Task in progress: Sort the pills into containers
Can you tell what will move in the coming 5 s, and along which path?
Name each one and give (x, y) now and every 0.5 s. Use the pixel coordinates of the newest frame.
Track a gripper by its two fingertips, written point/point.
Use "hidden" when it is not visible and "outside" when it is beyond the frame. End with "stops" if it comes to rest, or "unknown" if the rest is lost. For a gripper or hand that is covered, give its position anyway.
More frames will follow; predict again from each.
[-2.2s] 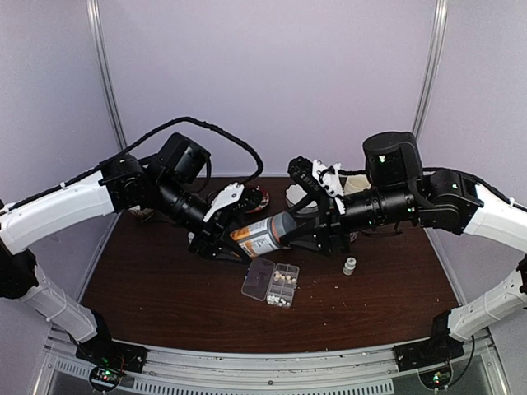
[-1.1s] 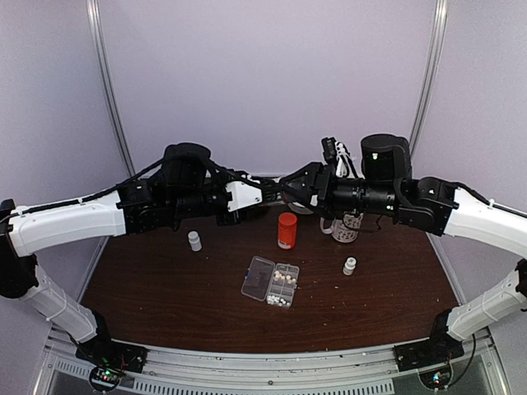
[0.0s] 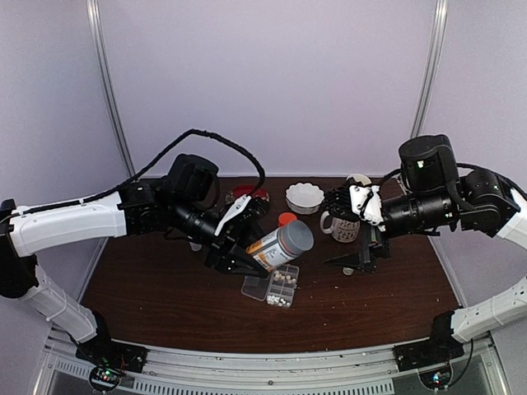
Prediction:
large pill bottle with grey cap: (280, 246) (282, 247) (284, 248) (282, 249) (276, 228) (271, 206) (268, 188) (282, 194) (281, 209) (283, 230) (286, 247)
robot's left gripper: (276, 255)/(267, 273) (276, 257)/(268, 275) (277, 259)/(269, 275) (275, 263)/(266, 279) (266, 227)/(264, 247) (256, 187)/(259, 209) (255, 178)/(258, 199) (269, 181)/(274, 204) (273, 213)/(274, 235) (282, 251)/(274, 269) (280, 256)/(272, 273)
robot's right gripper: (324, 263)/(321, 208) (309, 257)/(300, 216) (310, 264)/(298, 221) (304, 260)/(296, 231) (289, 229)/(298, 208) (277, 185)/(292, 190) (279, 182)/(288, 199) (311, 165)/(319, 196) (336, 212)/(346, 187) (320, 260)/(310, 216) (310, 267)/(297, 222)

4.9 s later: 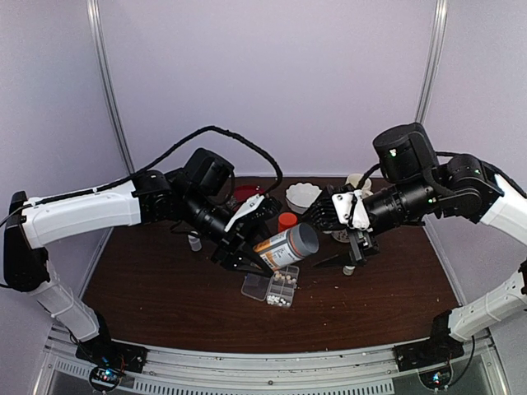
large pill bottle with grey cap: (286, 247) (285, 248) (283, 243) (284, 225) (287, 203) (289, 188) (285, 207) (284, 227) (284, 232) (284, 232) (281, 230)
robot's left gripper: (280, 256)/(272, 273) (279, 259)/(271, 275) (277, 252)/(271, 270) (268, 208)/(268, 230) (270, 175)/(271, 197) (274, 166)/(275, 187) (272, 202)/(271, 227) (281, 242)/(275, 261) (279, 246)/(273, 264) (279, 245)/(272, 264) (274, 241)/(269, 260)
robot's right gripper: (313, 265)/(301, 220) (303, 258)/(295, 226) (298, 253)/(296, 225) (286, 207)/(299, 199) (291, 186)/(301, 199) (303, 166)/(312, 196) (330, 157)/(343, 154) (309, 249)/(309, 210) (297, 241)/(298, 205) (289, 229)/(291, 207) (289, 228)/(293, 205)

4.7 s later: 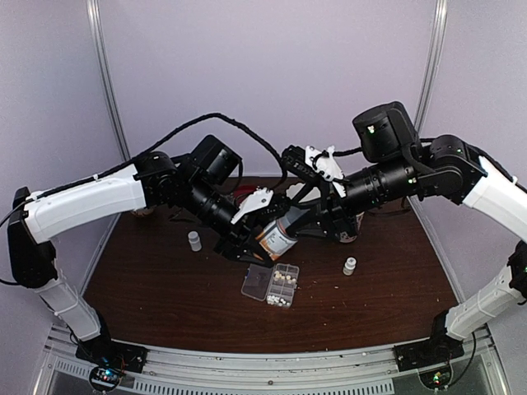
large pill bottle with grey cap: (283, 232) (278, 228) (275, 231) (271, 221) (267, 210) (271, 208) (271, 201) (272, 186) (274, 177) stops
robot's left gripper: (278, 245)/(272, 264) (274, 235)/(268, 254) (271, 238)/(265, 255) (266, 234)/(263, 252) (254, 204)/(255, 228) (259, 188)/(260, 211) (263, 203)/(262, 226) (274, 207)/(268, 230) (277, 189)/(269, 212) (283, 196)/(274, 217) (283, 197)/(273, 218)
robot's right gripper: (289, 229)/(291, 206) (293, 224)/(297, 201) (292, 227)/(298, 208) (287, 220)/(298, 209) (282, 207)/(295, 209) (298, 192)/(315, 201) (330, 237)/(335, 197) (312, 218)/(318, 167) (295, 185)/(301, 141) (290, 164)/(293, 126) (281, 161)/(283, 130)

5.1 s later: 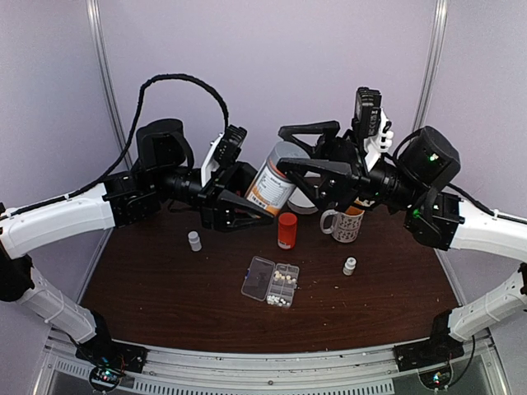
large pill bottle with grey cap: (277, 179) (276, 178) (272, 179) (269, 181) (312, 186) (369, 242) (372, 245) (370, 250) stops
robot's left gripper: (283, 198)/(273, 218) (282, 198)/(272, 218) (280, 196)/(272, 217) (268, 194)/(268, 215) (253, 177)/(263, 213) (237, 185)/(250, 221) (233, 193)/(249, 228) (236, 198)/(252, 232) (233, 198)/(252, 229) (229, 193)/(254, 212) (232, 197)/(257, 215)
robot's right gripper: (281, 161)/(282, 130) (277, 162)/(278, 138) (274, 162)/(276, 138) (261, 160)/(271, 142) (305, 161)/(319, 151) (360, 225)/(378, 220) (367, 224)/(385, 224) (365, 232)/(386, 233) (362, 214)/(395, 218) (356, 205)/(388, 204) (341, 220)/(360, 218)

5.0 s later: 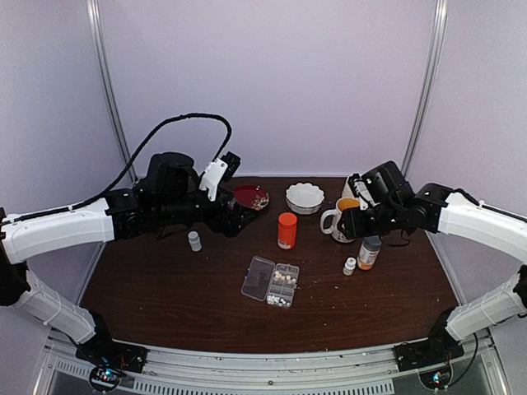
small white pill bottle: (349, 266) (349, 266) (349, 266) (348, 264) (335, 250) (288, 222) (275, 212) (265, 215) stops
robot's left gripper: (233, 196)/(257, 214) (234, 193)/(258, 211) (234, 193)/(258, 212) (233, 195)/(258, 214) (235, 202)/(256, 223) (250, 196)/(263, 230) (253, 201)/(262, 235) (255, 206)/(261, 230) (258, 216)/(260, 225) stops
robot's right gripper: (339, 226)/(357, 224) (335, 254)/(350, 250) (341, 261)/(355, 256) (344, 265)/(353, 262) (333, 246)/(341, 244) (289, 215)/(294, 216) (279, 210)/(282, 211) (269, 212)/(272, 213) (266, 213)/(270, 215) (266, 217)/(273, 218) (271, 215)/(275, 216)

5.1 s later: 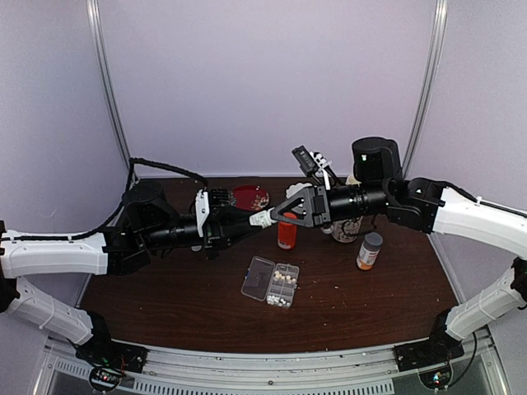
small white pill bottle: (263, 218) (264, 219) (268, 219) (273, 222) (276, 226) (275, 222) (273, 216) (269, 217) (266, 218) (261, 222) (261, 221)
robot's left gripper: (258, 217)/(260, 227) (259, 218)/(261, 228) (264, 219)/(264, 227) (269, 225)/(267, 233) (270, 224)/(269, 230) (270, 222)/(268, 228) (266, 215)/(263, 222) (262, 215)/(260, 224) (258, 215)/(257, 225) (255, 218)/(254, 229) (255, 218)/(254, 229)
robot's right gripper: (272, 215)/(276, 216) (272, 217)/(276, 217) (278, 221)/(279, 214) (288, 233)/(283, 220) (290, 223)/(285, 217) (290, 223)/(283, 214) (302, 238)/(302, 183) (316, 182)/(324, 167) (295, 203)/(298, 247) (283, 174)/(282, 218) (279, 185)/(281, 224)

